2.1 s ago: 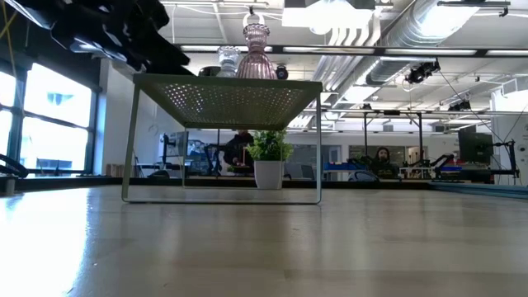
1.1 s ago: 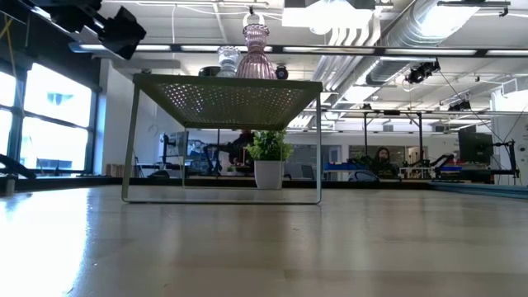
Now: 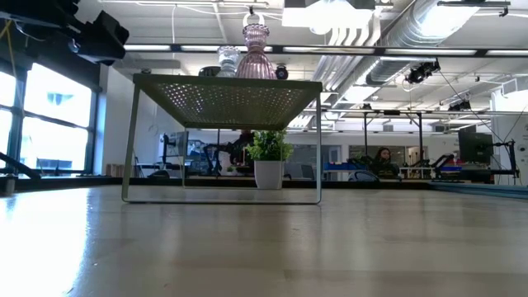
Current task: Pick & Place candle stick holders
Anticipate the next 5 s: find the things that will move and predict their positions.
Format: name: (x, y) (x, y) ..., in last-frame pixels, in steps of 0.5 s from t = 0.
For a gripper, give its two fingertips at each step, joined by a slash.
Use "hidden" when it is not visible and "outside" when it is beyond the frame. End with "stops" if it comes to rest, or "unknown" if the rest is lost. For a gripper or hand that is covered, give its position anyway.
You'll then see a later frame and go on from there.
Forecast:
robot's left gripper: (124, 52)/(67, 20) (124, 56)/(67, 24) (124, 56)/(66, 24) (122, 56)/(63, 23) (122, 55)/(63, 23) (122, 55)/(62, 23) (119, 56)/(56, 22) (121, 55)/(60, 22) (119, 59)/(58, 27) (117, 65)/(55, 35) (114, 68)/(51, 39)

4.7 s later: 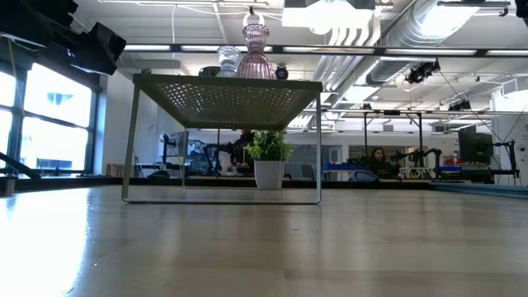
pink ribbed glass candle holder: (257, 56) (257, 56) (257, 56) (257, 56) (257, 56) (255, 56) (245, 56) (226, 57) (222, 57) stops
pink ribbed glass candle holder: hidden hidden (477, 78) (440, 72) (377, 64) (323, 58) (303, 64) (291, 64) (282, 49) (277, 56) (267, 55)
green perforated metal shelf: (224, 124) (224, 124) (224, 124) (224, 124) (224, 124) (222, 124) (211, 124) (200, 125) stops
clear glass candle holder: (229, 71) (229, 71) (229, 71) (229, 71) (229, 71) (227, 71) (220, 71) (211, 71) stops
robot's right gripper: outside outside outside (412, 26)/(413, 27) (346, 12)/(347, 14) (331, 37)/(333, 38) (311, 50)/(313, 51) (297, 44)/(299, 45) (291, 17)/(293, 19) (287, 33)/(289, 34) (274, 30)/(276, 32)

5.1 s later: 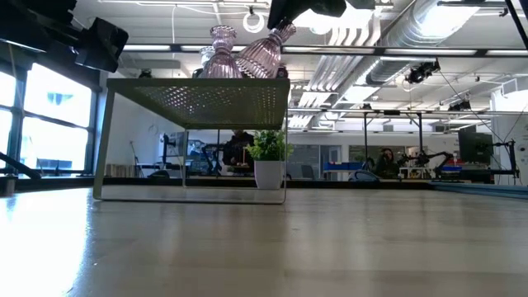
pink ribbed glass candle holder: (221, 57) (211, 57) (200, 57) (188, 57) (175, 58) stops
pink ribbed glass candle holder: (265, 54) (257, 56) (248, 59) (239, 59) (230, 60) stops
robot's left gripper: (117, 66)/(51, 45) (117, 65)/(51, 43) (111, 66)/(41, 42) (107, 65)/(33, 40) (107, 65)/(33, 40) (105, 69)/(31, 44) (35, 36)/outside outside outside (53, 19)/outside (77, 33)/outside
robot's right gripper: (274, 30)/(276, 32) (262, 41)/(264, 42) (257, 36)/(264, 42) (247, 29)/(255, 37) (240, 4)/(248, 13) outside outside outside outside outside outside

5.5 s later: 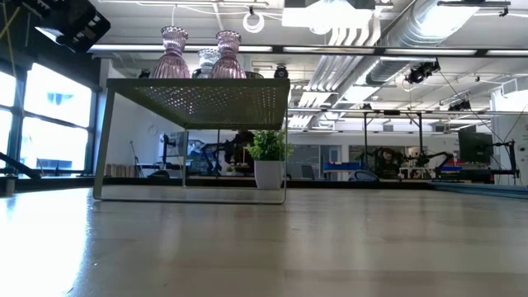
robot's left gripper: (65, 26)/outside (55, 21)/outside (51, 28)/outside (66, 68)/outside (54, 60)/outside (60, 63)/outside (61, 63)/outside (74, 67)/outside (68, 53)/outside (69, 50)/outside outside

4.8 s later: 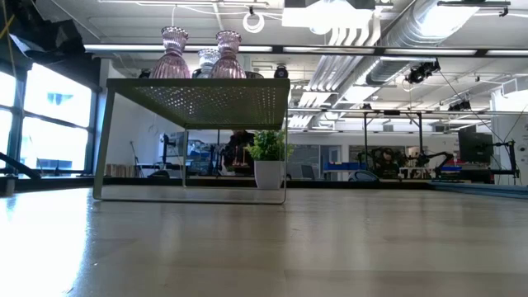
robot's left gripper: (49, 45)/outside outside (9, 26)/outside outside outside outside outside outside outside outside outside

